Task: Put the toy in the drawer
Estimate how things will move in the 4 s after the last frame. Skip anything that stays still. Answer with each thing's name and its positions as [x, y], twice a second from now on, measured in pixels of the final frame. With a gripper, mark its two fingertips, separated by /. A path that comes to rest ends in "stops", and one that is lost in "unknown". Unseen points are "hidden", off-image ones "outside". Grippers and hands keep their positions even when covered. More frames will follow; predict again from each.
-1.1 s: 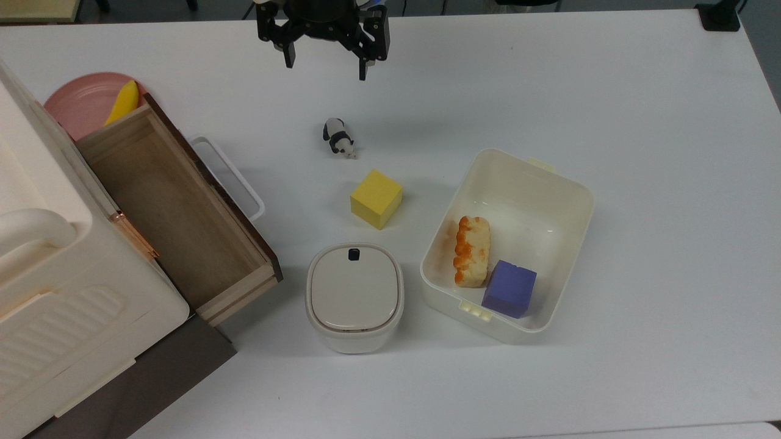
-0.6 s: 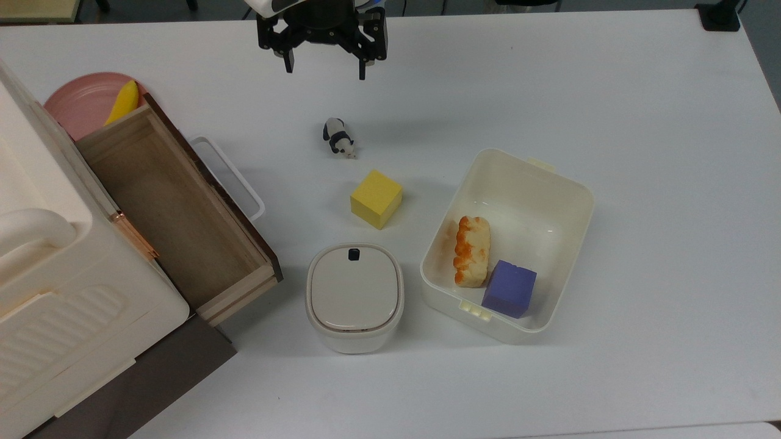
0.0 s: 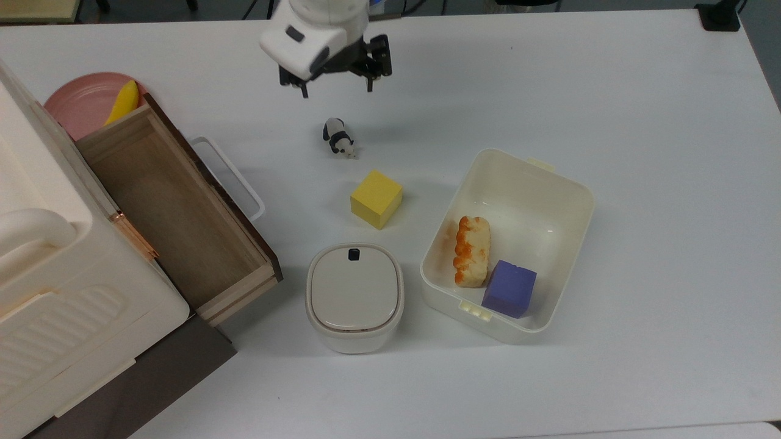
black and white panda toy: [339, 138] [339, 138] [339, 138] [334, 131] [287, 112] [177, 144] [164, 197] [175, 220] [177, 216]
gripper: [307, 92]/[366, 86] [313, 126]/[360, 115] [330, 143]/[357, 134] [334, 142]/[352, 135] [275, 111]/[301, 103] [160, 145]/[191, 142] [143, 191]/[176, 188] [142, 188]/[199, 184] [253, 117]/[317, 113]

